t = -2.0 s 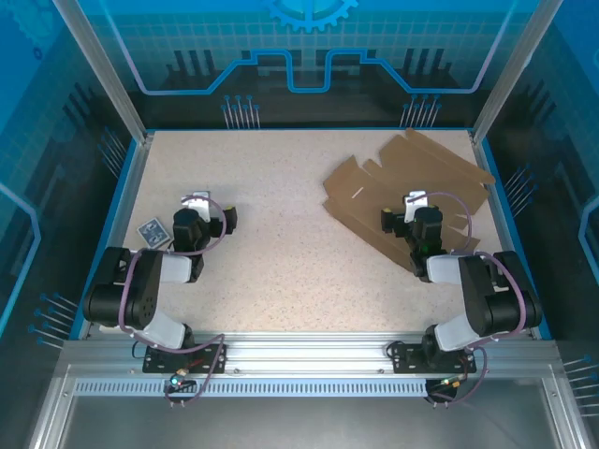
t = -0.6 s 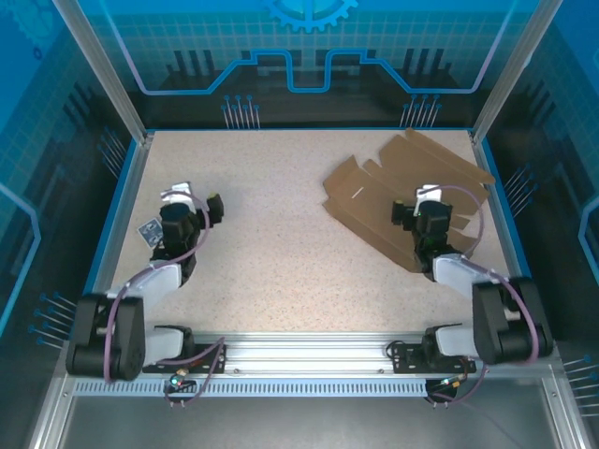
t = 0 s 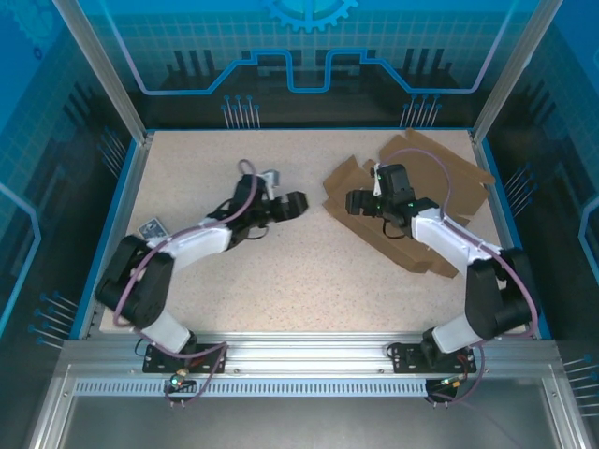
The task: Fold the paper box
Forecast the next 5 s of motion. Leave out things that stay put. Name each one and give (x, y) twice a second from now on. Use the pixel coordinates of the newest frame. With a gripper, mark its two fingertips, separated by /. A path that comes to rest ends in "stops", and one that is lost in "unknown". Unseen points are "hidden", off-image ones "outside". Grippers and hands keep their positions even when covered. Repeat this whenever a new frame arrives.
brown cardboard box blank: (410, 201) (411, 201) (408, 199) (406, 198) (395, 185) (380, 180) (369, 169) (354, 172) (340, 174) (328, 173) (319, 156)
robot's left gripper: (281, 207)/(304, 201) (313, 215)/(329, 213) (324, 212)/(333, 211) (332, 205)/(333, 205) (319, 174)/(320, 174) (308, 159)/(309, 160) (306, 152)/(307, 153) (298, 140)/(302, 145) (229, 136)/(260, 151) (221, 150)/(252, 158) (203, 165)/(236, 172)
robot's right gripper: (353, 200)/(382, 200) (357, 212)/(385, 213) (360, 212)/(388, 212) (362, 205)/(392, 200) (352, 156)/(382, 137) (349, 140)/(371, 107) (345, 134)/(356, 101) (343, 128)/(343, 127) (371, 109)/(372, 108) (385, 109)/(386, 109) (396, 107)/(397, 107)

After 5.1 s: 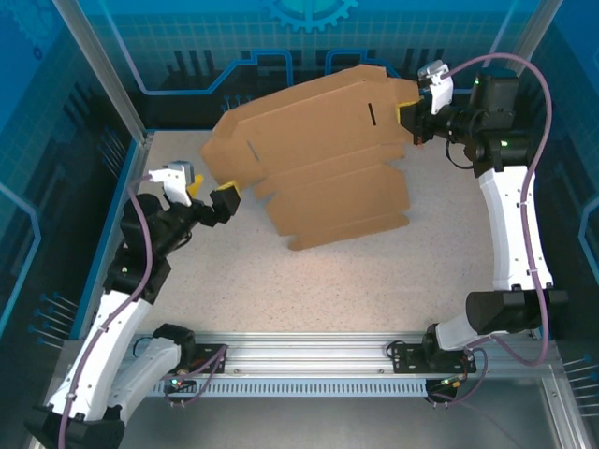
brown cardboard box blank: (317, 152) (322, 144) (327, 136) (324, 135) (323, 132) (316, 129) (304, 140) (316, 156) (316, 159) (319, 162) (323, 164)
robot's left gripper: (202, 176)/(235, 182) (203, 173)/(233, 170) (219, 132)/(244, 131) (234, 113)/(250, 115) (238, 112)/(238, 112) (230, 120)/(230, 121) (233, 132)/(233, 133) (235, 135)/(235, 135) (237, 134)/(237, 134) stops
robot's right gripper: (397, 108)/(398, 108) (400, 114)/(400, 114) (400, 115)/(400, 114) (401, 115)/(401, 114) (403, 117)/(405, 116) (405, 132)/(427, 118) (375, 117)/(396, 87) (357, 103)/(372, 69) (349, 121)/(353, 104) (349, 126)/(352, 107) (349, 124)/(352, 110)

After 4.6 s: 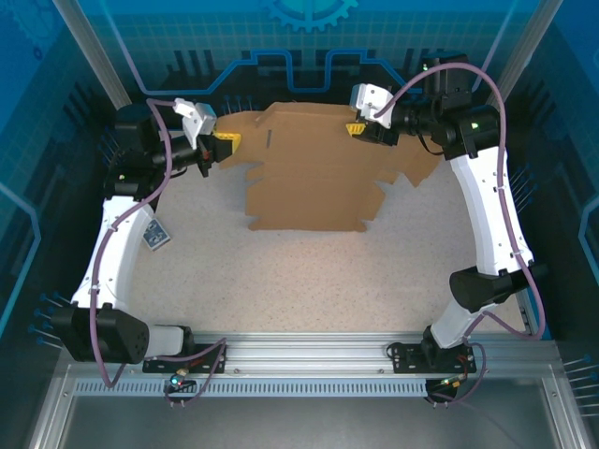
brown cardboard box blank: (320, 163) (323, 164) (327, 165) (329, 159) (327, 161) (325, 167) (322, 178) (320, 191) (319, 203) (324, 212) (333, 219)
robot's left gripper: (239, 136)/(240, 136) (240, 136)/(240, 137) (237, 130)/(243, 138) (228, 133)/(246, 151) (238, 127)/(246, 137) (245, 130)/(245, 130) (244, 140)/(244, 140) (247, 145)/(247, 145) (255, 154)/(255, 153) (255, 154)/(259, 151) (250, 174)/(261, 171)
robot's right gripper: (348, 126)/(352, 107) (350, 122)/(352, 111) (354, 117)/(354, 116) (366, 117)/(366, 116) (364, 121)/(364, 121) (367, 121)/(368, 121) (357, 121)/(357, 120) (355, 132)/(355, 132) (355, 145)/(355, 144) (361, 159)/(361, 159) (374, 173)/(374, 172)

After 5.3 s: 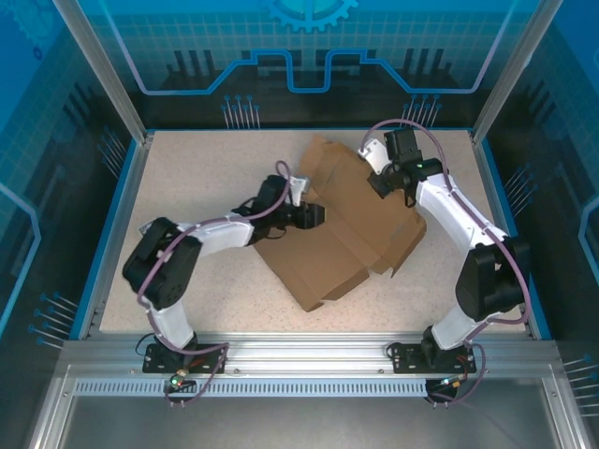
robot's left gripper: (312, 211)/(324, 213) (333, 225)/(341, 229) (335, 227)/(341, 230) (336, 224)/(341, 227) (333, 224)/(341, 228) (321, 214)/(333, 219) (274, 197)/(287, 197) (272, 183)/(289, 182) (283, 200)/(300, 202) (289, 188)/(306, 191) (287, 204)/(303, 206)
robot's right gripper: (378, 176)/(378, 176) (379, 178)/(380, 178) (373, 181)/(374, 181) (352, 196)/(352, 196) (354, 194)/(354, 194) (361, 188)/(361, 188) (363, 177)/(363, 177) stops

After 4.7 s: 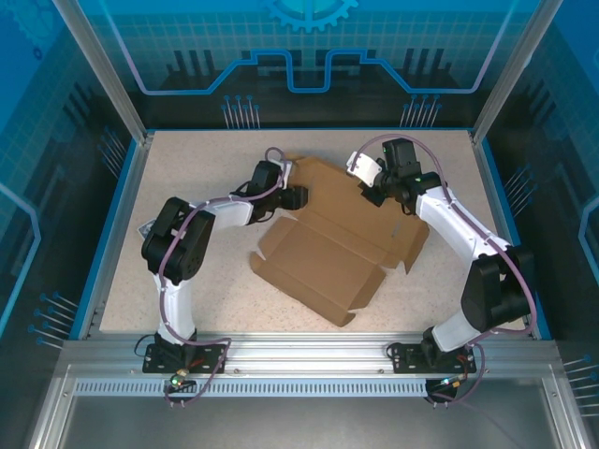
brown cardboard box blank: (341, 235) (340, 234) (340, 231) (341, 228) (342, 225) (342, 225) (340, 224) (339, 221) (331, 227) stops
robot's left gripper: (288, 193)/(304, 195) (292, 207)/(306, 208) (309, 213)/(321, 215) (307, 205)/(320, 208) (290, 168)/(305, 171) (304, 153)/(316, 155) (312, 158)/(322, 158) (293, 164)/(304, 163) (255, 155)/(270, 152) (246, 162)/(262, 158) (243, 165)/(258, 161)

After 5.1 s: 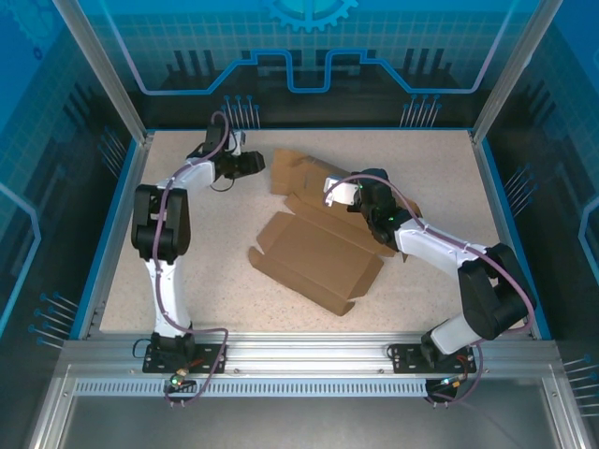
robot's left gripper: (247, 169)/(261, 165) (265, 175)/(277, 171) (266, 175)/(277, 173) (252, 152)/(265, 150) (275, 169)/(287, 169) (280, 179)/(290, 180) (285, 186)/(295, 189) (284, 191)/(294, 195) (289, 190)/(298, 195) (296, 184)/(306, 191) (301, 182)/(310, 187)

